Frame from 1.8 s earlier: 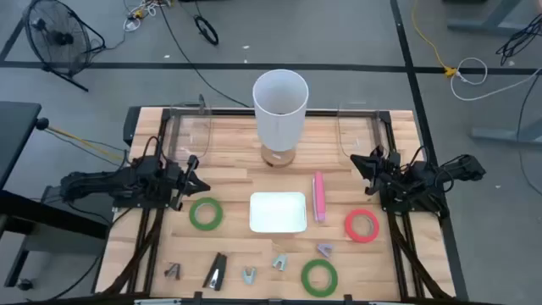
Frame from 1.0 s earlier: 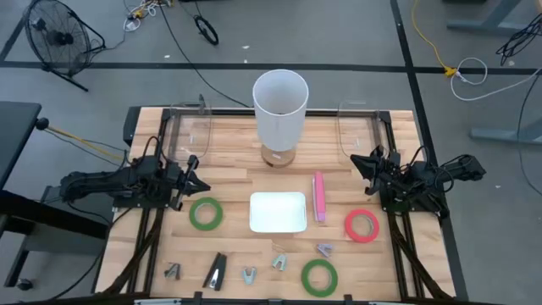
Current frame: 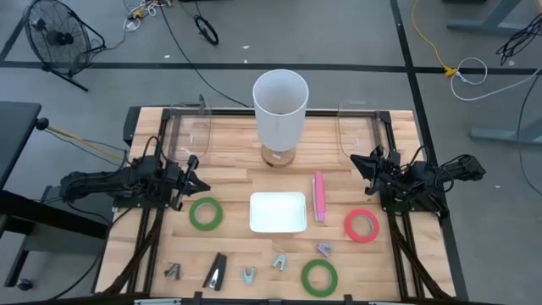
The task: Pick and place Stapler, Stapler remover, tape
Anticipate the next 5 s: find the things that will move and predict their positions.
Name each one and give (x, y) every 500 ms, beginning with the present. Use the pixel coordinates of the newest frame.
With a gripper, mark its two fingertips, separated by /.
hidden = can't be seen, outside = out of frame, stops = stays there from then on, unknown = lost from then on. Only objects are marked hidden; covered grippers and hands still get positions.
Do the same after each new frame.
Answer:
robot's right gripper: (350, 157)/(351, 156) (350, 157)/(351, 156) (350, 157)/(351, 156) (359, 149)/(359, 148) (353, 165)/(353, 163) (321, 195)/(321, 193) (327, 202)/(327, 201) (322, 200)/(327, 193) (317, 201)/(327, 190) (311, 203)/(321, 193) (313, 202)/(323, 193)

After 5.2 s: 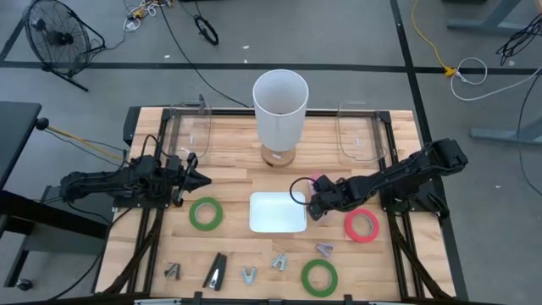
pink stapler: (320, 197) (325, 189) (341, 163) (358, 139) (357, 132) (354, 129) (351, 132) stops
robot's right gripper: (315, 202)/(323, 195) (320, 194)/(325, 189) (335, 163)/(341, 159) (357, 131)/(364, 129) (353, 126)/(359, 124) (350, 128)/(357, 127) (346, 129)/(353, 127) (342, 132)/(356, 129) (345, 133)/(360, 128) (343, 136)/(356, 132) (340, 163)/(351, 157)

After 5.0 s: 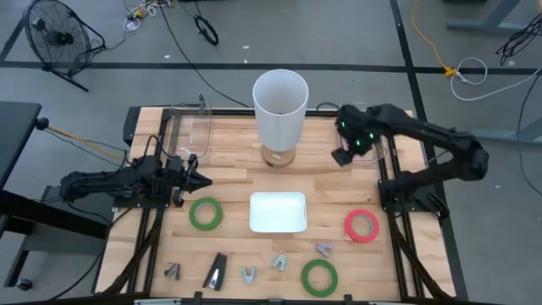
red tape roll: (362, 225) (362, 225) (362, 225) (361, 226) (359, 226) (344, 210) (329, 194) (309, 182) (291, 174) (294, 175) (296, 176)
robot's left gripper: (212, 183)/(212, 184) (213, 183)/(212, 184) (213, 183)/(212, 184) (212, 183)/(212, 184) (213, 183)/(212, 184) (213, 183)/(212, 184) (206, 177)/(206, 178) (207, 170)/(207, 171) (243, 169)/(242, 173) (284, 169)/(283, 183) (285, 170)/(284, 187)
robot's right gripper: (340, 163)/(351, 157) (349, 207)/(357, 197) (350, 232)/(358, 224) (350, 237)/(358, 227) (348, 240)/(356, 230) (351, 231)/(353, 228) (329, 214)/(331, 211) (292, 195)/(292, 191) (283, 194)/(284, 190) (288, 193)/(289, 188) (288, 192)/(289, 188)

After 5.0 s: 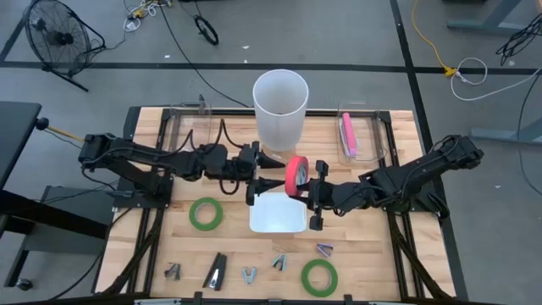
red tape roll: (296, 176) (296, 174) (296, 171) (294, 171) (290, 170) (285, 167) (284, 168) (283, 168) (279, 165) (273, 158) (237, 146)
robot's left gripper: (285, 170)/(284, 187) (286, 171)/(284, 188) (286, 175)/(283, 192) (286, 169)/(284, 186) (285, 168)/(284, 185) (287, 171)/(286, 187) (288, 174)/(287, 186) (288, 172)/(286, 187) (288, 178)/(287, 184) (285, 174)/(285, 180) (250, 163)/(252, 168)
robot's right gripper: (288, 192)/(289, 188) (288, 190)/(289, 186) (290, 186)/(291, 182) (285, 193)/(286, 189) (281, 189)/(282, 184) (279, 186)/(279, 182) (276, 187)/(276, 183) (279, 191)/(279, 187) (278, 194)/(279, 188) (280, 202)/(282, 182) (290, 204)/(292, 188)

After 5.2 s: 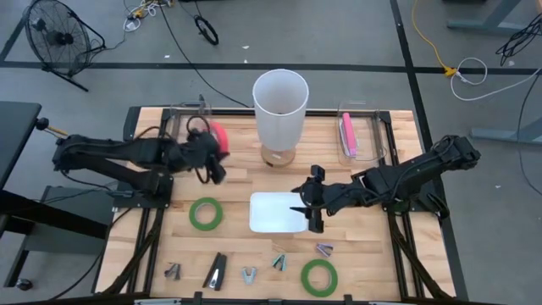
red tape roll: (215, 140) (200, 135) (188, 133) (189, 134) (196, 135) stops
robot's left gripper: (226, 147)/(229, 151) (196, 126)/(201, 129) (190, 129)/(194, 131) (195, 131)/(199, 132) (191, 128)/(202, 133) (197, 144)/(204, 149) (192, 179)/(199, 185) (194, 201)/(201, 207) (193, 205)/(201, 210) (198, 206)/(205, 211) (199, 210)/(202, 213)

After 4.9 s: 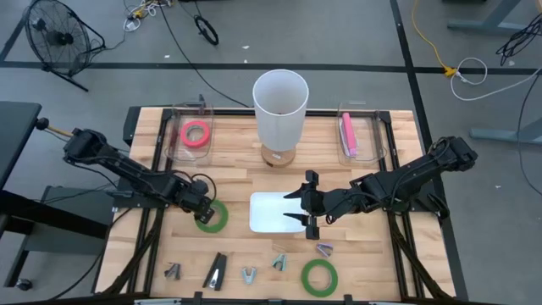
green tape roll: (211, 216) (210, 219) (202, 197) (199, 171) (197, 144) (194, 127) (193, 126) (191, 128) stops
robot's left gripper: (198, 209)/(204, 213) (204, 211)/(207, 214) (193, 184)/(197, 187) (182, 144)/(186, 147) (179, 127)/(184, 128) (181, 124)/(185, 125) (179, 124)/(184, 125) (177, 123)/(185, 125) (175, 121)/(188, 125) (194, 141)/(202, 145) (202, 174)/(210, 180)

